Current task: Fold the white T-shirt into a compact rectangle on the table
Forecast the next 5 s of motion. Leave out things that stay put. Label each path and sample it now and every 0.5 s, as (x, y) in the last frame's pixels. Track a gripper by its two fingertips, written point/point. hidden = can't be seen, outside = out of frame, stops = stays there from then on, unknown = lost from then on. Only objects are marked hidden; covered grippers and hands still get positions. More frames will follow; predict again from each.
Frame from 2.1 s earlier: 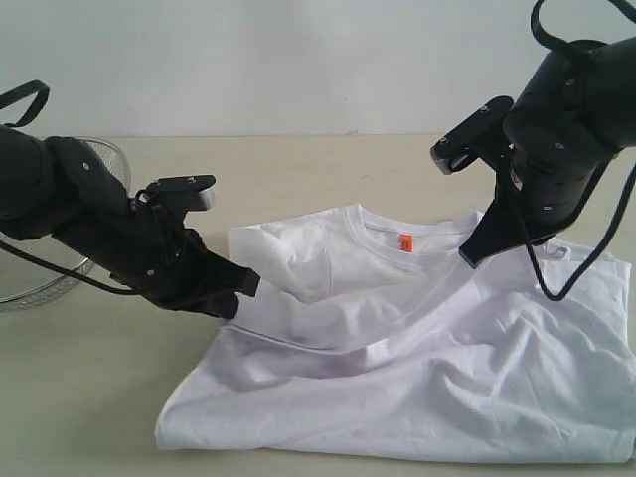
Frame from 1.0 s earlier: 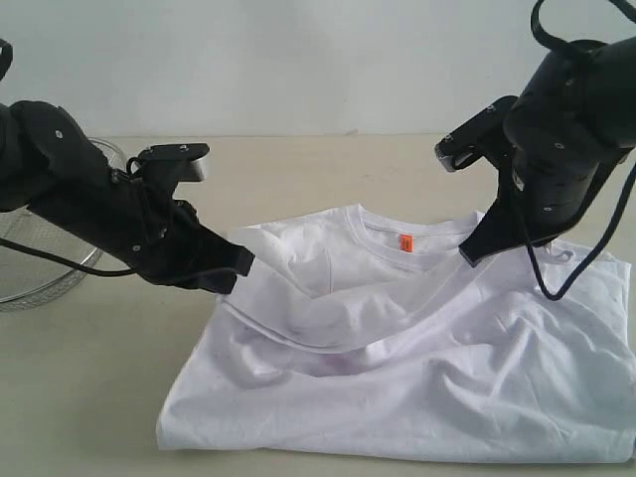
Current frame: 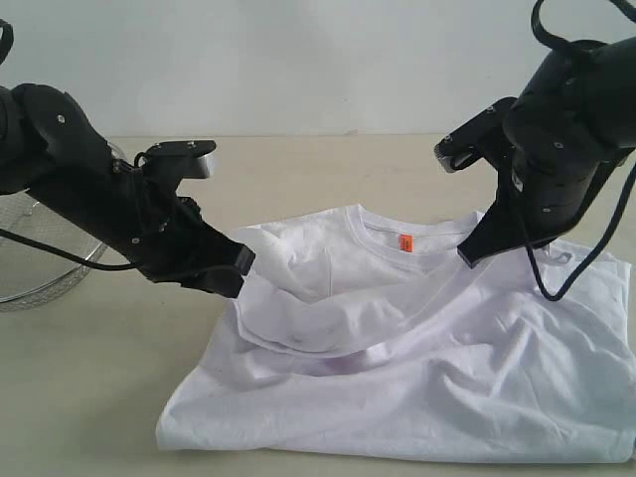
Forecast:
robot's left gripper: (221, 288)/(242, 292) (229, 278)/(233, 279) (248, 228)/(252, 229) (232, 175)/(235, 175) (235, 185)/(238, 185) (233, 189)/(237, 189) (233, 190)/(237, 190) (233, 191)/(237, 191) (233, 205)/(236, 205) (204, 196)/(208, 196) (207, 220)/(210, 221)
robot's right gripper: (532, 239)/(532, 239) (529, 238)/(529, 238) (540, 217)/(540, 217) (518, 206)/(543, 195) (563, 224)/(583, 218) (518, 298)/(518, 298) (467, 327)/(467, 326) (447, 305)/(447, 305) (415, 165)/(415, 165) (468, 310)/(468, 310) (401, 324)/(401, 324)

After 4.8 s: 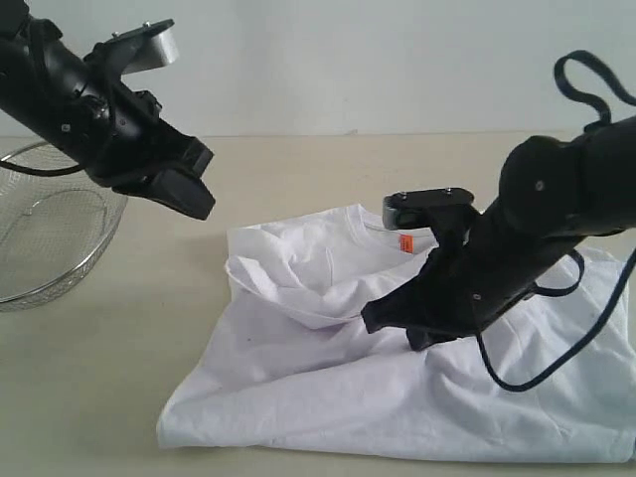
robot's left gripper: (208, 211)/(211, 212) (216, 224)/(219, 224) (183, 247)/(186, 248) (186, 236)/(189, 237) (187, 235)/(191, 236) (188, 240)/(192, 241) (192, 250)/(213, 276) (219, 255)/(225, 303) (247, 261)/(244, 320) (256, 277)/(255, 312) (251, 257)/(251, 261)
robot's right gripper: (413, 343)/(413, 343) (337, 191)/(337, 191) (345, 288)/(345, 288) (327, 340)/(327, 340) (295, 285)/(295, 285) (309, 222)/(309, 222) (342, 219)/(343, 219) (390, 220)/(390, 220) stops

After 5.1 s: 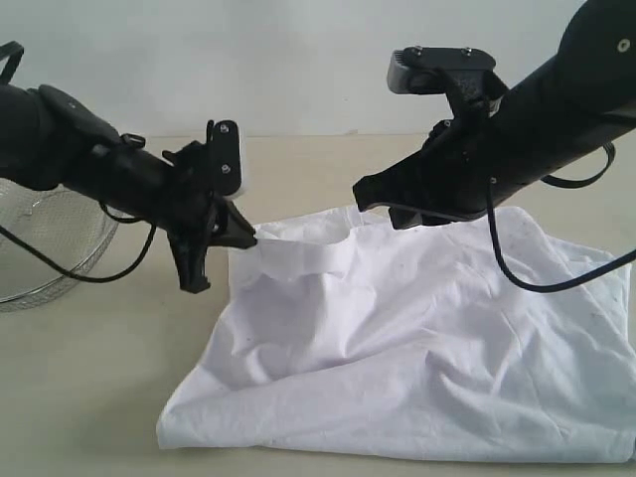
robot's left gripper: (253, 236)/(254, 240) (260, 209)/(261, 213) (244, 259)/(244, 262) (256, 328)/(257, 332) (257, 330)/(257, 333) (251, 311)/(253, 314) (224, 256)/(247, 285) (208, 242)/(238, 277) (207, 264)/(237, 304) (215, 270)/(225, 282) (234, 228)/(236, 230)
robot's right gripper: (393, 221)/(393, 221) (395, 232)/(395, 232) (324, 312)/(324, 312) (308, 300)/(308, 300) (293, 239)/(293, 239) (289, 247)/(289, 247) (296, 193)/(296, 193) (352, 264)/(353, 264) (353, 257)/(353, 257) stops

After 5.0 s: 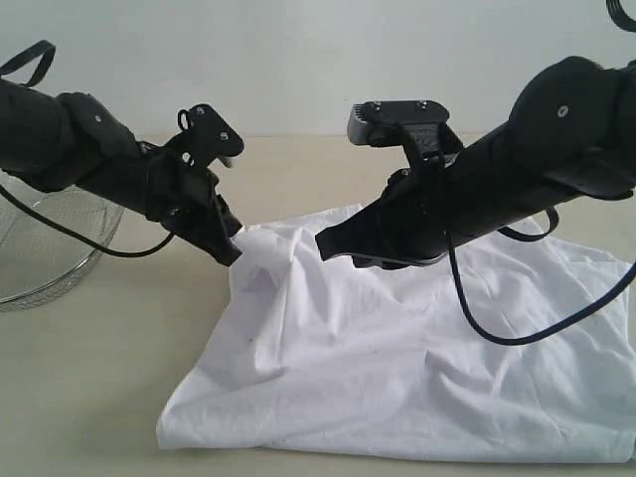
robot's left gripper: (234, 228)/(236, 230) (211, 261)/(236, 303) (222, 261)/(251, 296) (237, 272)/(264, 304) (257, 265)/(262, 271) (251, 250)/(253, 252) (251, 217)/(253, 219) (231, 221)/(245, 237) (226, 232)/(230, 235) (198, 302)/(201, 304) (193, 241)/(195, 243)
robot's right gripper: (353, 259)/(353, 259) (354, 260)/(354, 260) (354, 260)/(354, 260) (354, 263)/(354, 263) (355, 263)/(355, 263) (355, 263)/(355, 263) (355, 261)/(355, 261) (356, 261)/(356, 261) (381, 249)/(381, 249) (470, 275)/(471, 275) (467, 298)/(467, 298)

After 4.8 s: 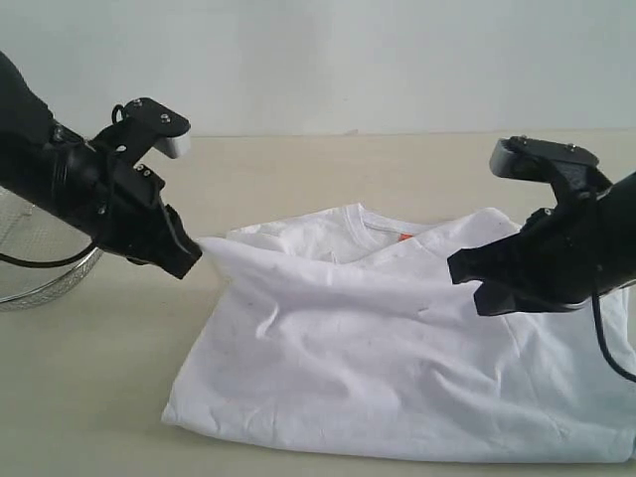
robot's left gripper: (193, 259)/(195, 261) (196, 227)/(199, 229) (198, 232)/(200, 234) (198, 232)/(200, 234) (195, 211)/(197, 213) (205, 212)/(208, 214) (226, 193)/(229, 195) (224, 192)/(230, 197) (194, 169)/(216, 189) (216, 259)/(218, 261) (232, 369)/(235, 372)
robot's right gripper: (476, 306)/(476, 306) (475, 229)/(475, 229) (480, 218)/(520, 219) (497, 232)/(500, 232) (512, 196)/(512, 196) (548, 211)/(548, 211) (556, 221)/(556, 221) (554, 207)/(571, 208) (555, 201)/(577, 204) (567, 193)/(567, 193) (547, 326)/(547, 326)

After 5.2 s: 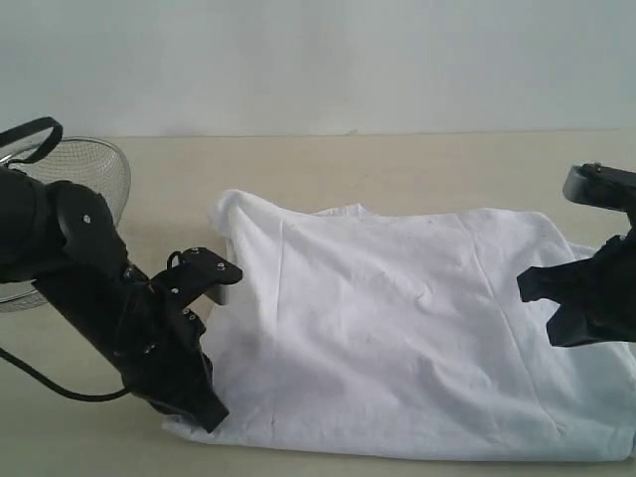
white T-shirt: (411, 335) (411, 336) (407, 338) (401, 342) (395, 345) (389, 348) (389, 349) stops
robot's left gripper: (215, 413)/(217, 416) (212, 428)/(215, 430) (202, 429)/(205, 431) (190, 434)/(193, 436) (188, 438)/(191, 440) (169, 423)/(172, 425) (189, 404)/(215, 421) (193, 400)/(230, 421) (193, 397)/(231, 418) (194, 396)/(231, 417) (211, 355)/(214, 357)
robot's right gripper: (550, 336)/(550, 336) (580, 362)/(580, 362) (611, 408)/(611, 408) outside outside outside (583, 372)/outside (558, 364)/(612, 368) (564, 360)/(619, 366) (581, 361)/(582, 361) (576, 339)/(577, 339)

